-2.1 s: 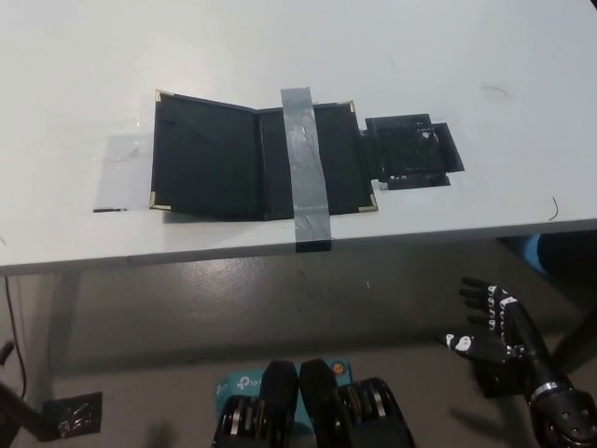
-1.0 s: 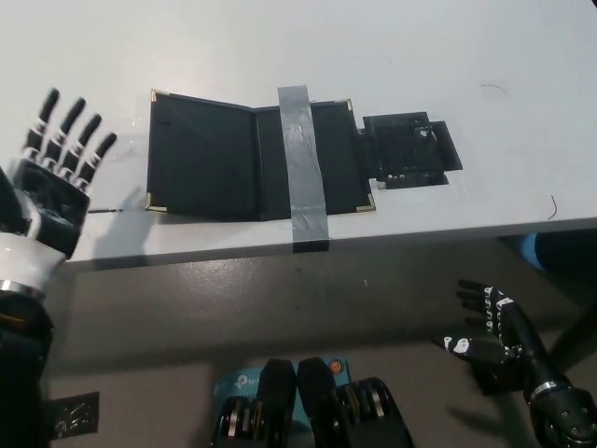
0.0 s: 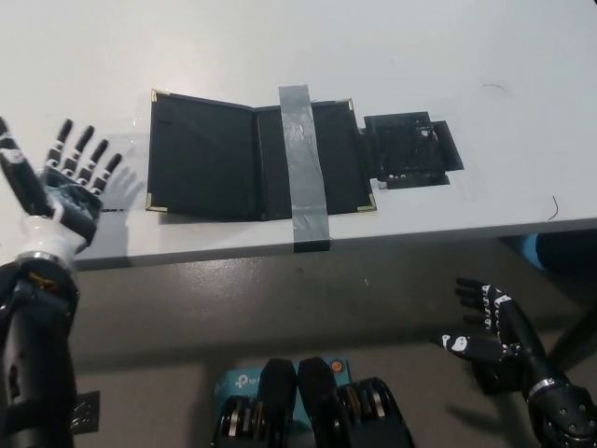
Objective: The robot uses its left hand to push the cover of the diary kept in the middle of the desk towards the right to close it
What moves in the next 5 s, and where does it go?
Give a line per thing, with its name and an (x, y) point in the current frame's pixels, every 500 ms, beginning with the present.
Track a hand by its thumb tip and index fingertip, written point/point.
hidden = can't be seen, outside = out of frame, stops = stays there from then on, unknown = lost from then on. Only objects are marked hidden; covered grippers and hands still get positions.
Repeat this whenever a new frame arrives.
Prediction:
black diary with gold corners: (258, 159) (259, 162) (259, 164) (257, 163) (257, 161) (257, 161) (269, 158) (271, 155) (278, 151) (311, 154) (311, 156)
left robot hand: (1, 119)/(69, 121) (50, 132)/(109, 145) (60, 142)/(112, 158) (43, 144)/(95, 161) (9, 153)/(63, 168) (14, 152)/(65, 168) (61, 145)/(110, 161) (118, 140)/(165, 155) (171, 125)/(214, 148) (296, 60)/(326, 83) (345, 143)/(338, 142)

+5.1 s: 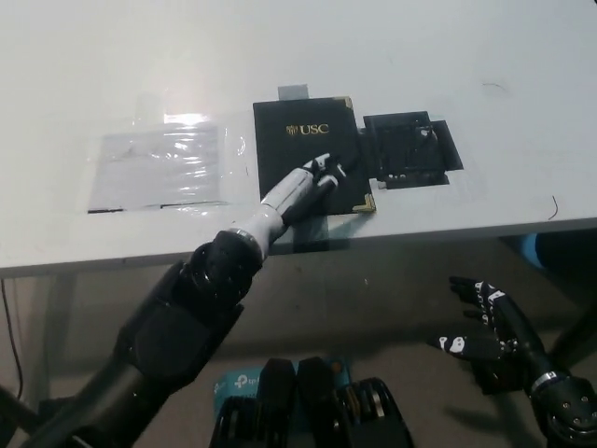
left robot hand: (354, 160)/(340, 154) (378, 206)/(347, 173) (367, 217)/(346, 154) (224, 238)/(224, 183) (0, 277)/(21, 259) (0, 333)/(6, 316) (1, 339)/(20, 326) (2, 347)/(21, 334) (0, 355)/(8, 340) stops
right robot hand: (428, 342)/(451, 279) (429, 348)/(451, 287) (430, 350)/(450, 292) (431, 350)/(451, 292) (432, 349)/(453, 291) (435, 338)/(456, 279) stops

